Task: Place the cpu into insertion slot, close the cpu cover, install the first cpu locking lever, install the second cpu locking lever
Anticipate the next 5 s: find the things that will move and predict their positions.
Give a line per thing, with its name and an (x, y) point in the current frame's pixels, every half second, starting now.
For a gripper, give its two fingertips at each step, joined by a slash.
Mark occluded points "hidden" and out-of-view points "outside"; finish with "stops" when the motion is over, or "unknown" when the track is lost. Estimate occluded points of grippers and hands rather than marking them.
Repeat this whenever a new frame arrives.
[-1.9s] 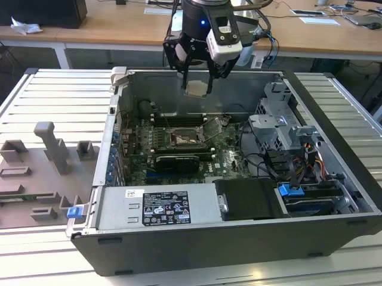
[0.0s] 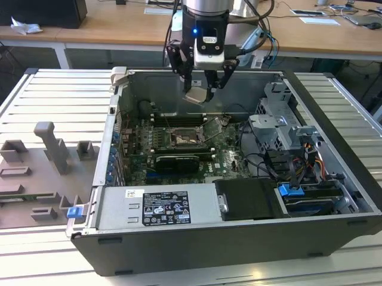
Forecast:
square silver CPU: (196, 95) (196, 96) (196, 97) (196, 98) (196, 99) (196, 100) (196, 101) (196, 102) stops
gripper: (208, 100)/(189, 93) (208, 103)/(190, 95) (208, 104)/(191, 95) (208, 105)/(192, 96) (207, 107)/(193, 96) (207, 107)/(195, 96) (207, 108)/(195, 97) (206, 110)/(196, 98) (206, 112)/(196, 100) stops

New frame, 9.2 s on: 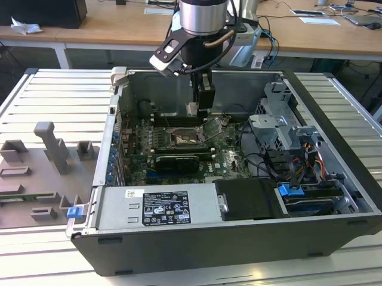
square silver CPU: (195, 110) (194, 112) (194, 112) (193, 114) (193, 115) (193, 116) (193, 116) (193, 117) (193, 119) stops
gripper: (201, 119)/(198, 106) (200, 121)/(197, 108) (200, 121)/(197, 108) (200, 122)/(197, 109) (200, 123)/(197, 110) (200, 123)/(197, 110) (200, 124)/(197, 111) (199, 125)/(197, 112) (199, 127)/(196, 114) stops

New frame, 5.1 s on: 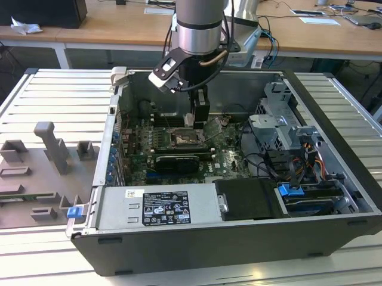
square silver CPU: (192, 121) (192, 122) (192, 123) (191, 124) (191, 125) (191, 126) (190, 127) (190, 127) (190, 128) (188, 129) (187, 131)
gripper: (198, 129)/(195, 116) (198, 130)/(195, 117) (197, 131)/(194, 119) (197, 133)/(194, 120) (197, 134)/(194, 121) (196, 135)/(194, 122) (196, 135)/(193, 123) (195, 136)/(193, 123) (195, 136)/(192, 124) (193, 138)/(191, 125) (191, 139)/(189, 126)

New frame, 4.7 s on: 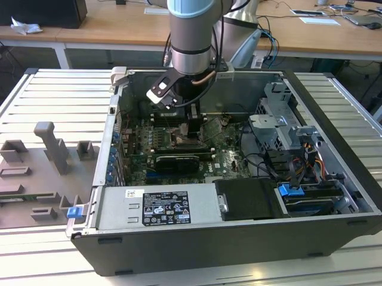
gripper: (192, 138)/(190, 126) (190, 140)/(188, 127) (189, 141)/(187, 128) (188, 142)/(187, 130) (188, 143)/(187, 131) (188, 144)/(186, 132) (188, 145)/(186, 133) (188, 145)/(187, 133) (189, 145)/(187, 133) (189, 145)/(187, 131) (189, 143)/(187, 129)

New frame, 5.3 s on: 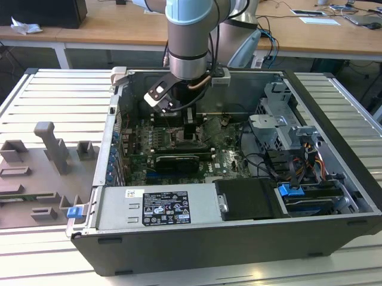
gripper: (189, 140)/(187, 130) (188, 136)/(188, 133) (188, 134)/(188, 133) (188, 133)/(188, 133) (189, 131)/(189, 131) (190, 131)/(190, 131) (190, 130)/(190, 129) (190, 125)/(190, 125) (193, 124)/(193, 124) (196, 122)/(196, 121) (198, 119)/(198, 119)

